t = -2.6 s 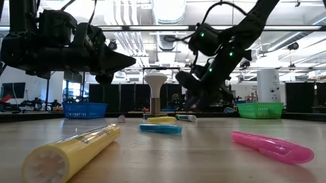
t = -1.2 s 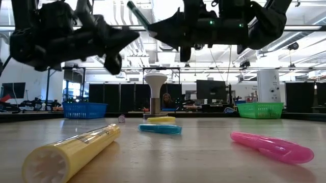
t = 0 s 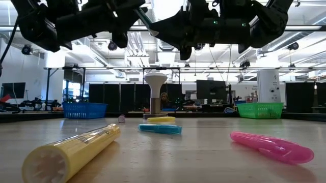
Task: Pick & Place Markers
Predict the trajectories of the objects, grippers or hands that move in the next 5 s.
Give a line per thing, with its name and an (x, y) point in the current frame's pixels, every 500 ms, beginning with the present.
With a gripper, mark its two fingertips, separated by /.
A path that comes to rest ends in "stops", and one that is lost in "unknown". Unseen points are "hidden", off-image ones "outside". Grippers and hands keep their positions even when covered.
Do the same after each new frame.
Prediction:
green and white marker: (144, 19) (130, 42) (103, 76) hidden hidden hidden hidden hidden hidden hidden hidden
blue highlighter: (160, 129) (160, 129) (160, 129) (160, 129) (160, 129) (160, 129) (160, 129) (160, 129) (160, 129) (158, 109) (153, 75)
robot's left gripper: (146, 11)/(145, 3) (143, 22)/(143, 19) (105, 72)/(107, 71) (91, 101)/(93, 101) (90, 93)/(95, 94) (122, 71)/(123, 71) (117, 70)/(117, 70) (117, 70)/(117, 70) (116, 72)/(116, 72) (116, 72)/(116, 72) (117, 69)/(117, 67)
robot's right gripper: (150, 27)/(151, 31) (150, 37)/(151, 44) (153, 55)/(154, 59) (154, 57)/(154, 60) (154, 57)/(155, 59) (156, 63)/(157, 65) (168, 94)/(173, 98) (181, 103)/(189, 108) (168, 117)/(179, 118) (174, 134)/(179, 134) (170, 108)/(171, 109)

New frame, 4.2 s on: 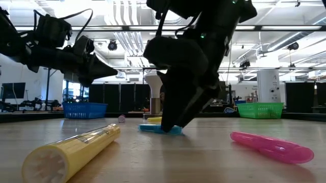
blue highlighter: (160, 129) (156, 95) (151, 62) (147, 28) (146, 23) (144, 21) (134, 29) (56, 33) hidden hidden hidden
robot's left gripper: (116, 72)/(116, 72) (116, 72)/(116, 72) (119, 52)/(118, 48) (130, 20)/(128, 14) (146, 16)/(145, 10) (151, 9)/(150, 4) (153, 15)/(153, 13) (107, 41)/(107, 38) outside outside outside
robot's right gripper: (166, 130)/(176, 130) (178, 132)/(180, 132) (157, 85)/(158, 87) (149, 34)/(149, 36) (145, 25)/(146, 26) (145, 25)/(146, 27) (153, 29)/(154, 35) (180, 70)/(180, 73) (195, 83)/(195, 84) (197, 81)/(197, 82) (197, 81)/(197, 81)

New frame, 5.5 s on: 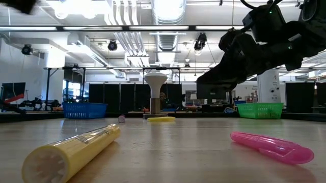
robot's left gripper: outside (148, 38)/(148, 37) (152, 65)/(152, 65) (154, 77)/(154, 77) stops
robot's right gripper: (197, 81)/(197, 82) (204, 86)/(204, 87) (274, 88)/(274, 88) outside outside outside outside (253, 79)/(255, 79) (254, 94)/(257, 94) (258, 106)/(260, 105) (257, 105)/(263, 103)

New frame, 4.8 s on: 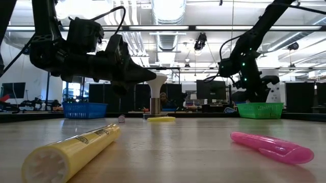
thick yellow marker: (70, 153) (70, 153) (70, 153) (70, 153) (70, 153) (71, 153) (72, 154) (128, 108) (184, 63) (199, 46) (188, 47)
robot's left gripper: (154, 76)/(154, 76) (153, 82)/(153, 82) (158, 86)/(158, 86) (147, 93)/(147, 92) (109, 93)/(129, 86) (86, 120)/(110, 119) (92, 139)/(116, 136) (94, 111)/(101, 110) (201, 44)/(204, 40) (197, 45)/(198, 42) (190, 34)/(190, 31)
robot's right gripper: (258, 109)/(262, 107) (251, 94)/(254, 94) (228, 71)/(229, 71) (232, 66)/(232, 66) (235, 65)/(234, 65) (236, 64)/(235, 64) (235, 64)/(235, 64) (238, 70)/(238, 70) (245, 95)/(245, 96) (214, 61)/(215, 67) (182, 37)/(185, 47)

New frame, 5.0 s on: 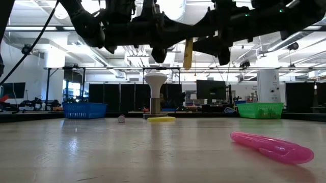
thick yellow marker: (188, 47) (188, 40) (221, 63) (250, 87) (253, 101) (253, 106) stops
robot's left gripper: (190, 34)/(190, 31) (187, 26)/(187, 22) (156, 36)/(155, 30) (136, 46)/(135, 40) (135, 48)/(134, 42) stops
robot's right gripper: (182, 37)/(185, 47) (178, 36)/(179, 38) (212, 68)/(214, 69) (244, 89)/(246, 89) (248, 105)/(250, 105) (246, 96)/(251, 95) (240, 86)/(241, 86) (241, 91)/(241, 91) (243, 97)/(243, 97) (245, 99)/(245, 99) (246, 100)/(246, 100)

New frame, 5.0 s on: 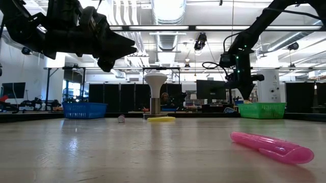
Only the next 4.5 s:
slim yellow highlighter: (161, 119) (161, 119) (161, 119) (161, 119) (160, 119) (158, 119) (160, 114) (165, 101) (145, 123) (144, 123)
robot's left gripper: (135, 50)/(134, 44) (135, 50)/(134, 44) (135, 49)/(134, 43) (139, 41)/(139, 37) (138, 46)/(138, 46) (138, 49)/(138, 49) (137, 56)/(137, 56) (138, 51)/(138, 45) (139, 46)/(138, 39) (137, 53)/(136, 46)
robot's right gripper: (246, 100)/(246, 100) (248, 95)/(249, 95) (232, 81)/(232, 81) (203, 77)/(203, 78) (177, 96)/(178, 98) (169, 116)/(169, 116) (170, 122)/(170, 122) (178, 96)/(178, 96) (167, 71)/(167, 71) (172, 88)/(173, 90)

